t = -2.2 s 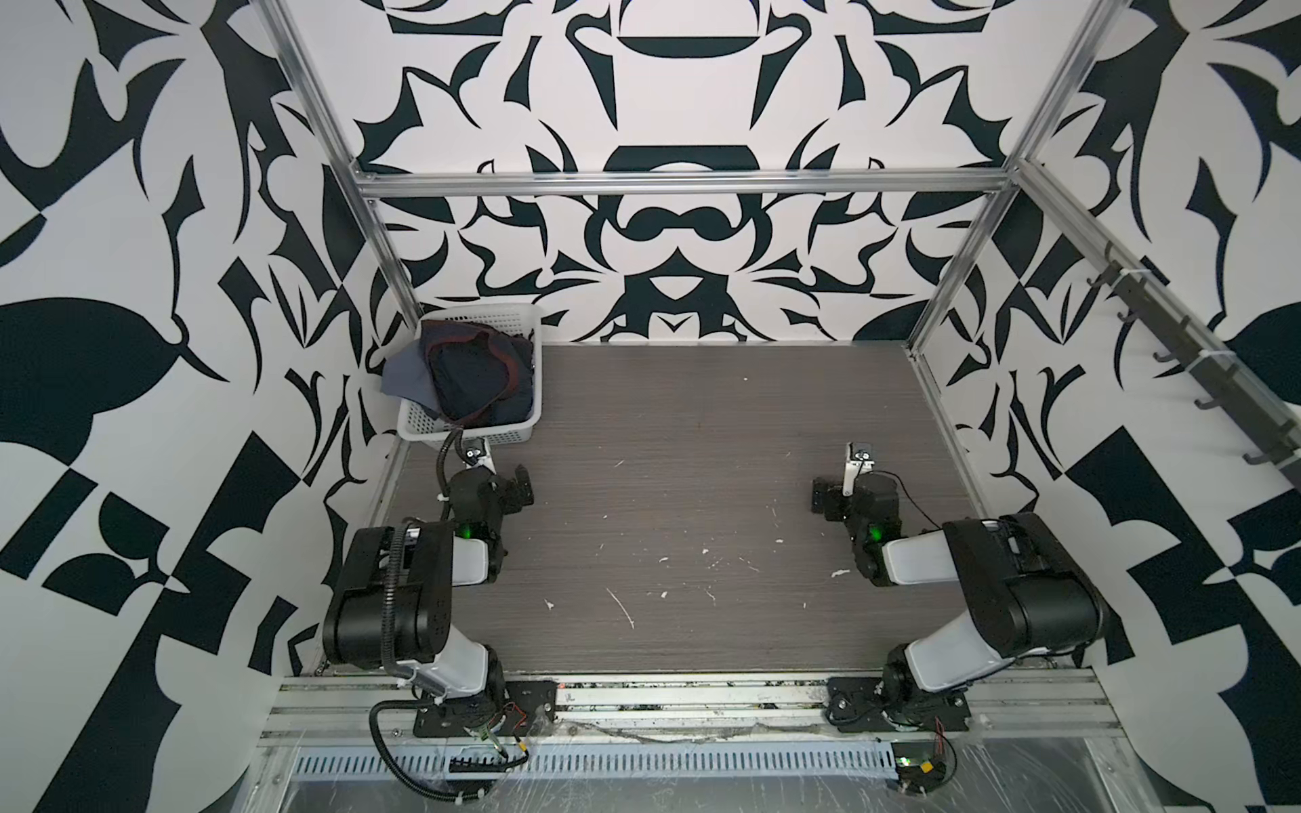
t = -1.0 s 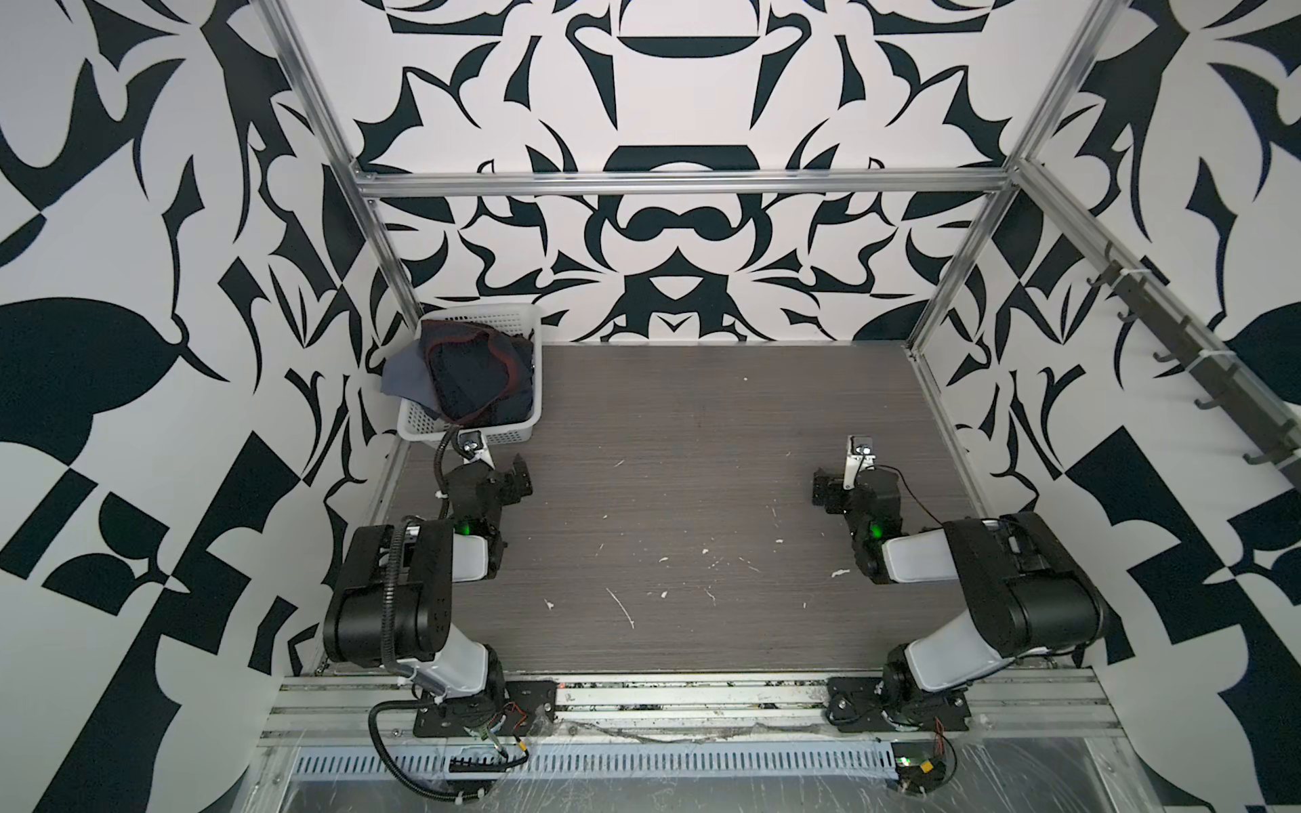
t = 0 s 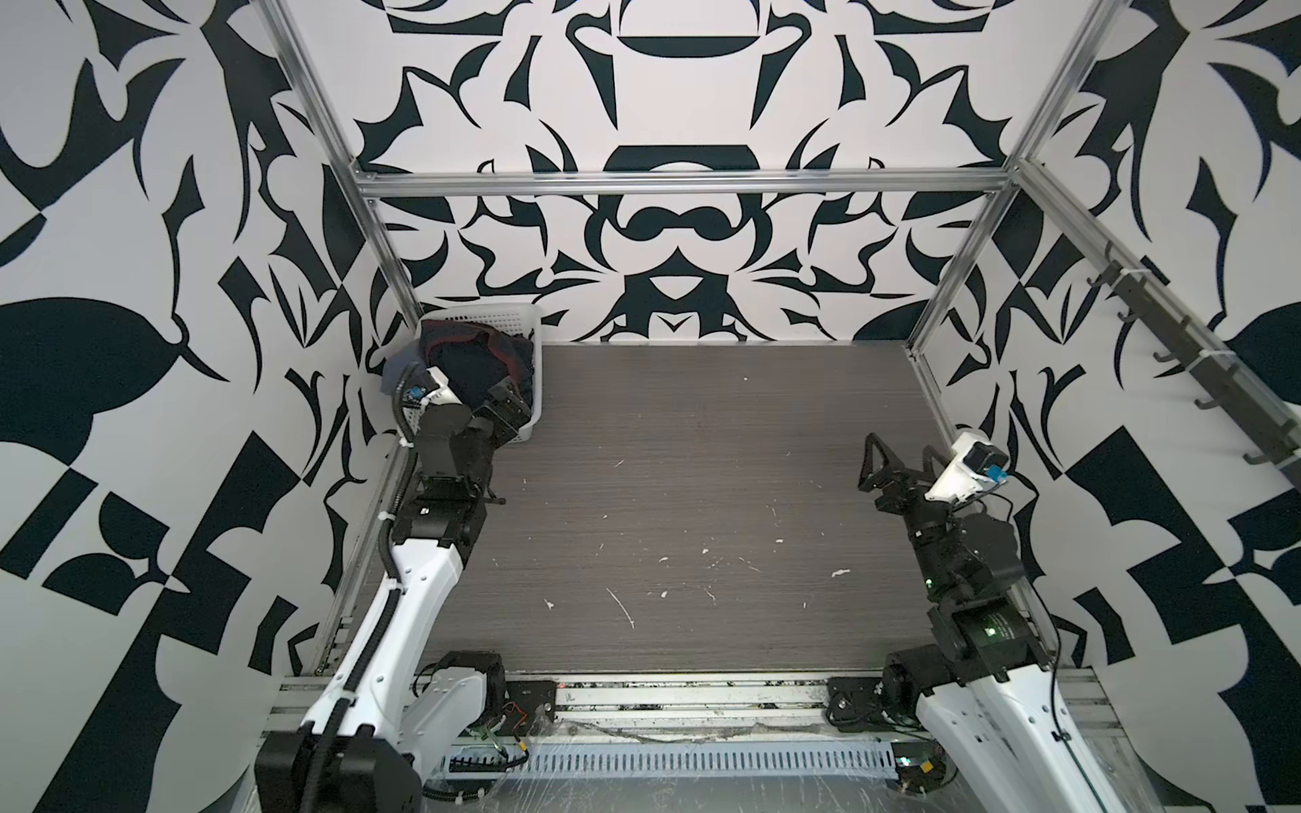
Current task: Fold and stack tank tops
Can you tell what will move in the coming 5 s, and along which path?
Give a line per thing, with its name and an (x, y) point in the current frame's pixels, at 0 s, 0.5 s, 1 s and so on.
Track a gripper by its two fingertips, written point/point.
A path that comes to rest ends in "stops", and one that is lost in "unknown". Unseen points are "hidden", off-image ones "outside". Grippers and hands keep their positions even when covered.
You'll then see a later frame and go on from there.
navy tank top with red trim: (480, 374) (480, 374) (480, 374) (480, 374) (482, 372) (487, 362) (591, 326) (661, 399) (673, 459) stops
left gripper: (455, 390)/(486, 386) (463, 367)/(492, 363) (464, 365)/(491, 361) (472, 368)/(487, 365) (470, 348)/(478, 348) (462, 305)/(471, 305) (566, 245)/(574, 247) (618, 340)/(626, 342) (617, 437)/(636, 432) (633, 441)/(657, 433) (653, 435)/(672, 427)
right gripper: (862, 484)/(872, 435) (811, 485)/(815, 448) (779, 494)/(783, 461) (774, 500)/(778, 468) (773, 504)/(777, 472) (773, 506)/(777, 474) (786, 503)/(790, 471) (803, 502)/(807, 470) (786, 506)/(790, 473) (758, 510)/(762, 480) (740, 513)/(744, 488)

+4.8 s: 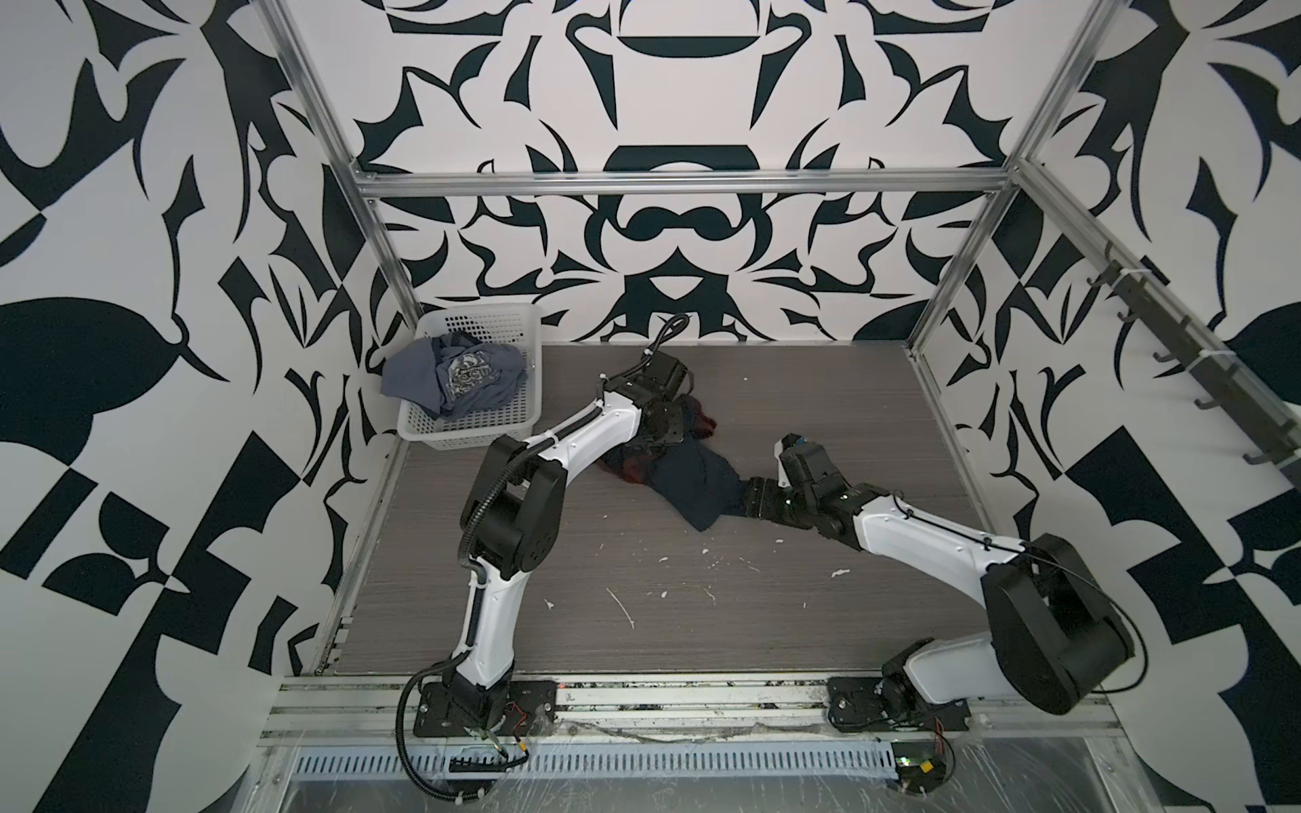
navy tank top with red trim: (673, 459) (673, 459) (673, 459) (673, 459) (667, 456) (638, 498) (625, 512) (626, 512) (633, 508) (707, 447) (703, 493)
left gripper: (653, 435)/(673, 427) (653, 436)/(667, 430) (652, 437)/(660, 433) (639, 439)/(647, 436) (594, 417)/(602, 417) (566, 452)/(574, 452) (540, 489)/(548, 489) (531, 497)/(540, 497) (530, 486)/(538, 487) (506, 380)/(512, 384) (586, 398)/(594, 398)
right gripper: (744, 512)/(748, 486) (732, 517)/(736, 494) (721, 522)/(725, 503) (716, 517)/(720, 508) (802, 479)/(808, 445) (786, 505)/(790, 479) (760, 498)/(764, 479) (760, 474)/(763, 461) (781, 456)/(783, 447) (950, 404)/(954, 396) (878, 427)/(882, 419)

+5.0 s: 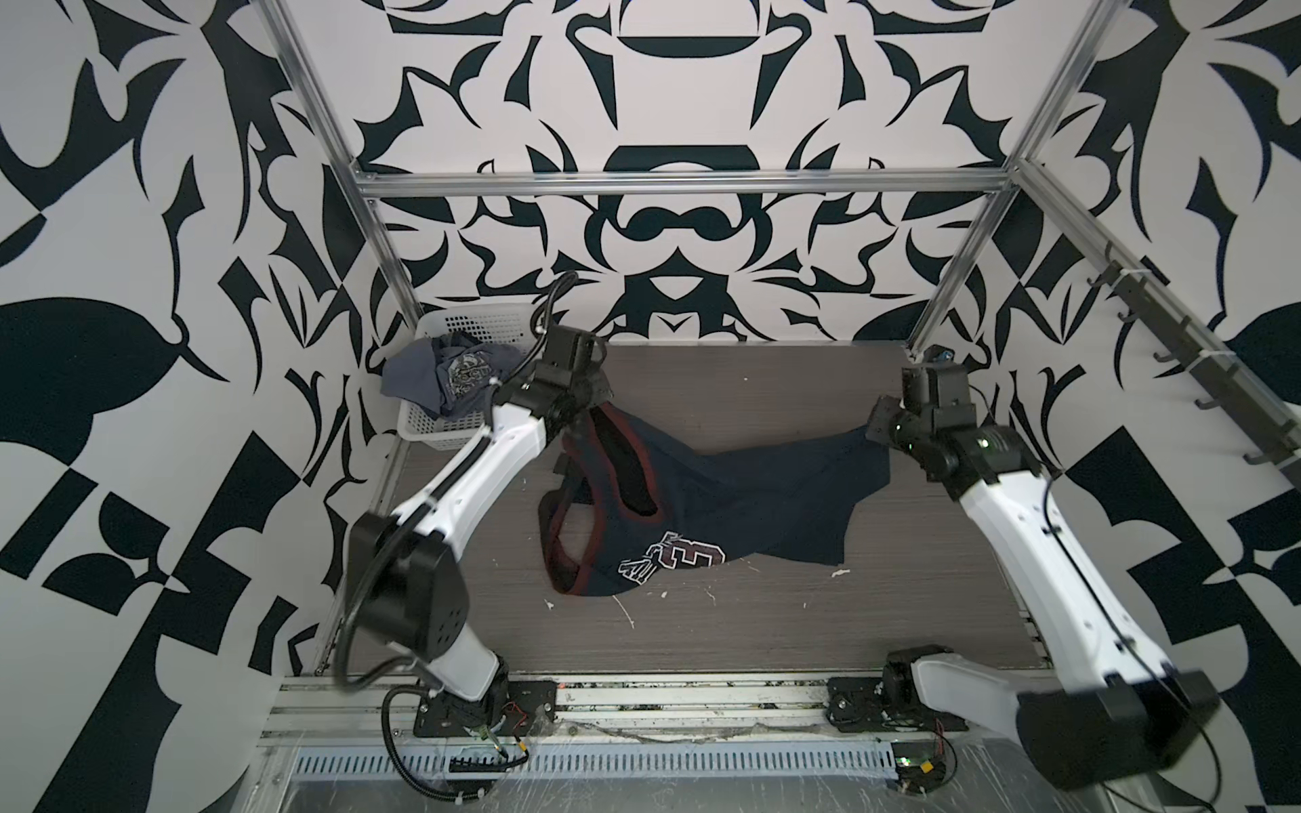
navy tank top with red trim: (699, 500) (755, 387) (739, 417) (728, 429) (732, 429) (732, 431) (706, 474) (694, 500) stops
left gripper: (588, 404)/(596, 404) (571, 301)/(577, 306) (596, 411)/(604, 410) (577, 435)/(585, 433) (577, 451)/(585, 449) (577, 449)/(585, 447) (560, 433)/(568, 432) (559, 412)/(573, 410) (595, 417)/(620, 411) (650, 467)/(674, 461) (667, 489)/(680, 486)
right gripper: (874, 431)/(878, 423) (938, 377)/(943, 369) (894, 480)/(899, 472) (882, 500)/(886, 492) (898, 498)/(903, 490) (897, 502)/(901, 494) (905, 483)/(909, 475) (903, 465)/(907, 457) (889, 459)/(893, 451) (887, 468)/(891, 460) (886, 471)/(890, 463)

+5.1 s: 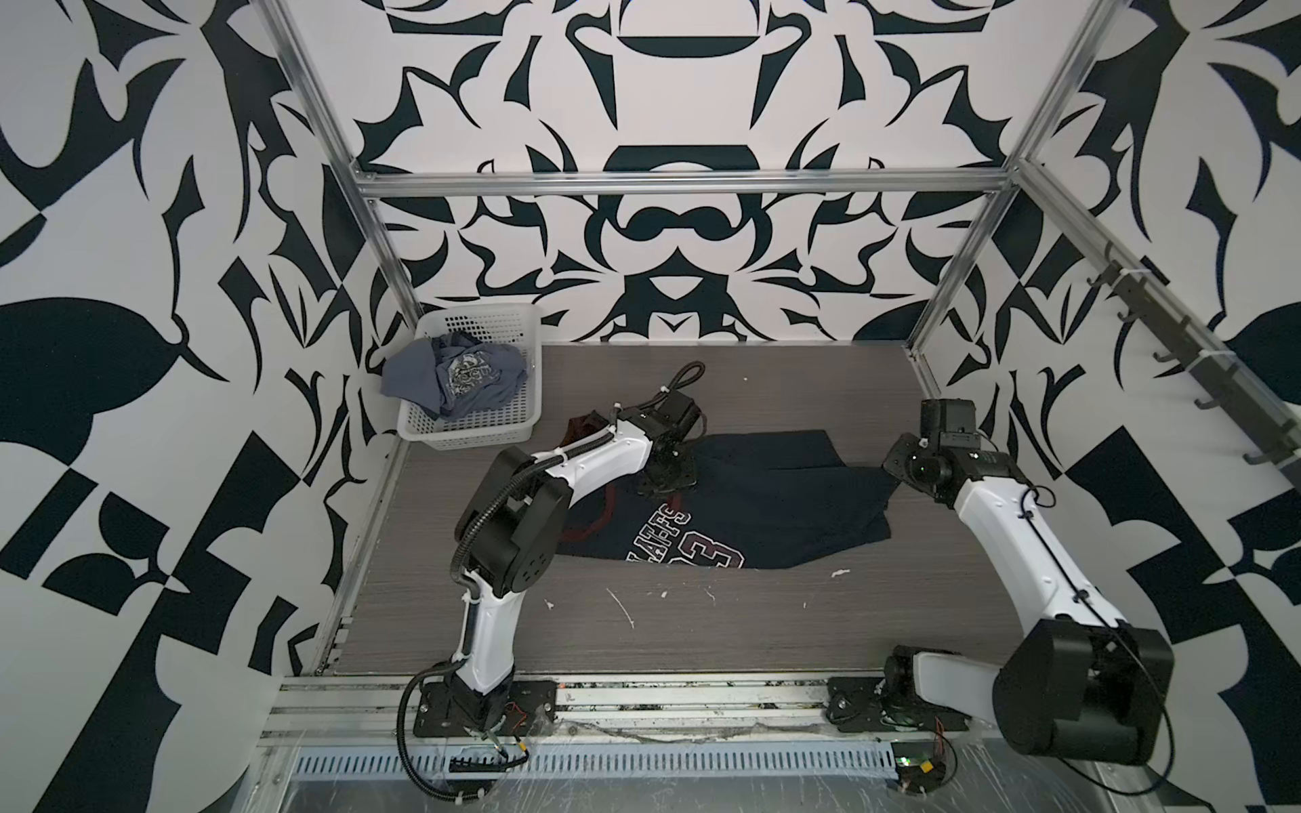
navy tank top with red trim: (699, 500) (699, 498) (686, 485) (681, 484) (681, 484) (681, 484) (681, 484) (673, 482) (653, 477) (636, 474) (636, 474)
left gripper: (669, 492)/(679, 490) (671, 476)/(679, 474) (635, 424)/(643, 422) (618, 434)/(627, 432) (616, 435)/(624, 433) (616, 435)/(624, 433) (616, 435)/(624, 433) (612, 438)/(622, 435) (602, 447)/(618, 441) stops
right gripper: (886, 472)/(890, 463) (886, 470)/(890, 461) (859, 438)/(863, 431) (837, 423)/(841, 417) (836, 425)/(840, 419) (833, 428)/(837, 422) (836, 422)/(840, 416) (826, 415)/(832, 407) (799, 407)/(807, 394) (775, 400)/(785, 384) (765, 400)/(775, 385)

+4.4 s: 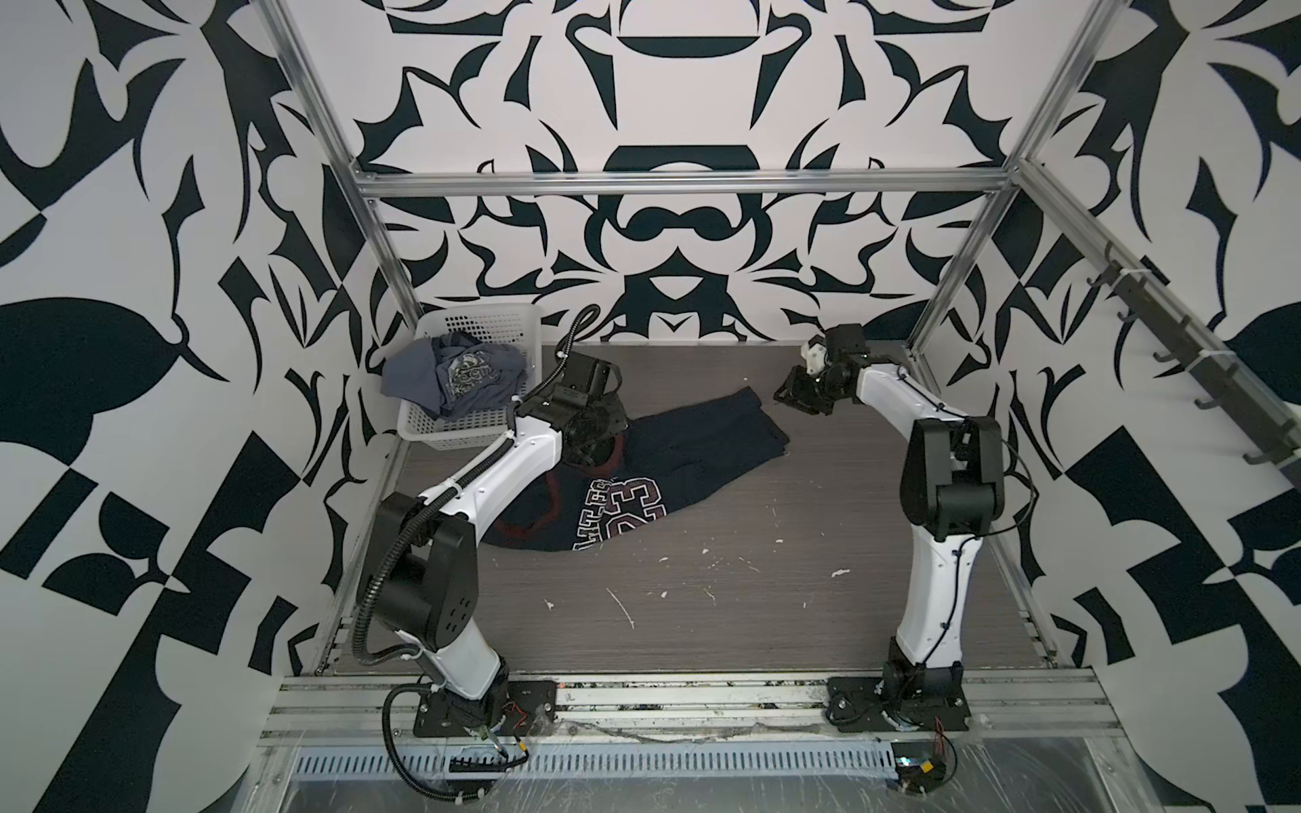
navy tank top with red trim: (636, 474) (636, 474) (636, 474) (636, 474) (636, 474) (636, 474) (636, 474) (637, 474) (651, 454) (683, 404) (735, 385)
left gripper: (594, 453)/(614, 445) (595, 454)/(615, 446) (596, 455)/(617, 446) (598, 455)/(618, 447) (600, 456)/(615, 450) (602, 457)/(612, 453) (603, 457)/(612, 453) (601, 456)/(609, 452) (604, 418)/(612, 415) (624, 330)/(632, 329) (650, 346)/(659, 346)
right gripper: (777, 400)/(787, 384) (767, 400)/(777, 385) (758, 400)/(768, 386) (748, 400)/(758, 386) (748, 400)/(758, 386) (748, 400)/(758, 386) (746, 403)/(752, 394) (753, 402)/(757, 396) (794, 382)/(798, 376) (863, 341)/(867, 334) (909, 359)/(913, 351)

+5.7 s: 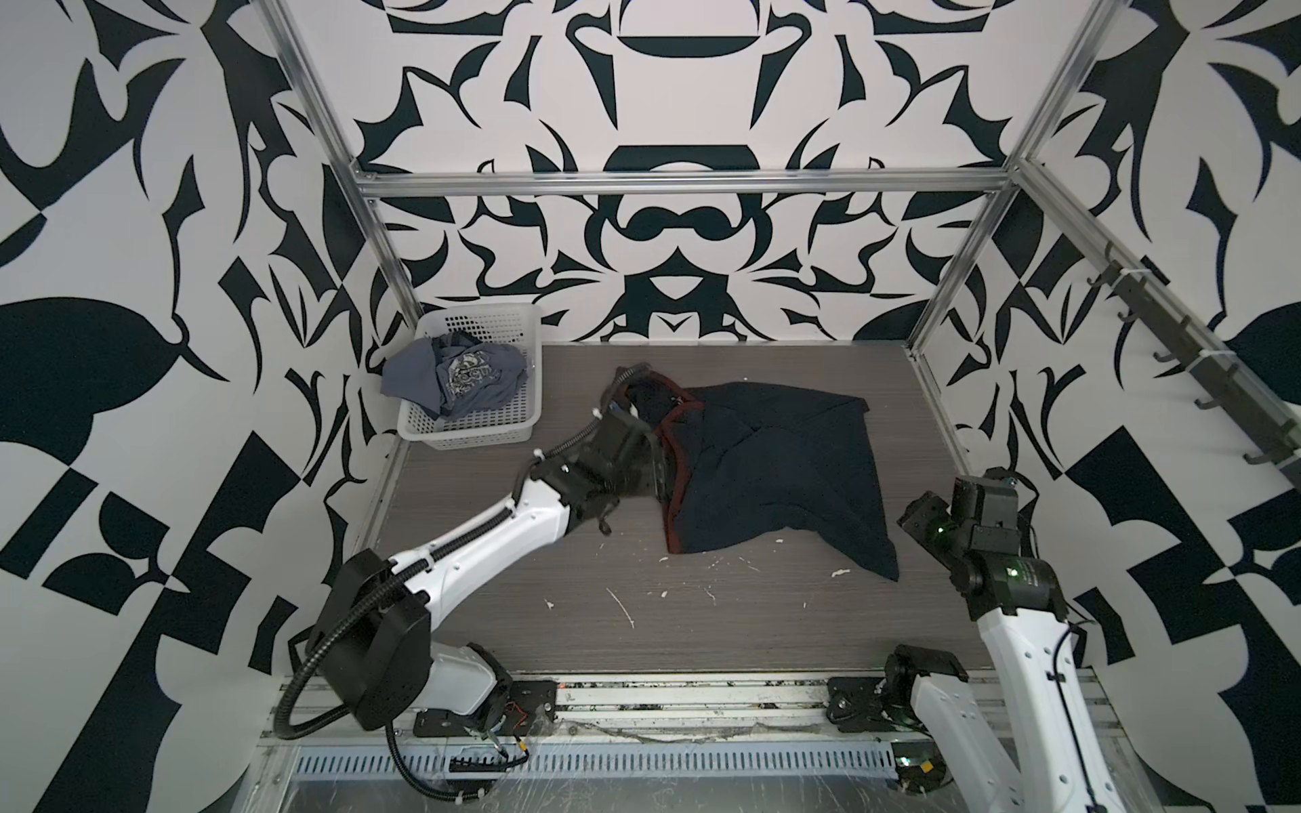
navy tank top with red trim: (766, 463) (766, 463) (766, 463) (766, 463) (766, 463) (763, 463) (744, 473) (734, 480) (728, 482) (719, 487) (713, 490)
left gripper: (636, 472)/(657, 463) (648, 419)/(673, 413) (655, 424)/(678, 418) (658, 429)/(677, 423) (661, 431)/(673, 426) (640, 446)/(648, 443) (595, 506)/(603, 503) (578, 539)/(586, 535) (569, 535)/(577, 531) (551, 530)/(559, 526) (541, 526)/(549, 522)
right gripper: (901, 528)/(915, 502) (886, 510)/(897, 484) (883, 510)/(893, 484) (882, 510)/(892, 484) (882, 510)/(892, 484) (880, 516)/(890, 490) (872, 528)/(882, 504) (866, 533)/(875, 514) (860, 541)/(867, 527) (852, 556)/(859, 546) (848, 565)/(854, 557)

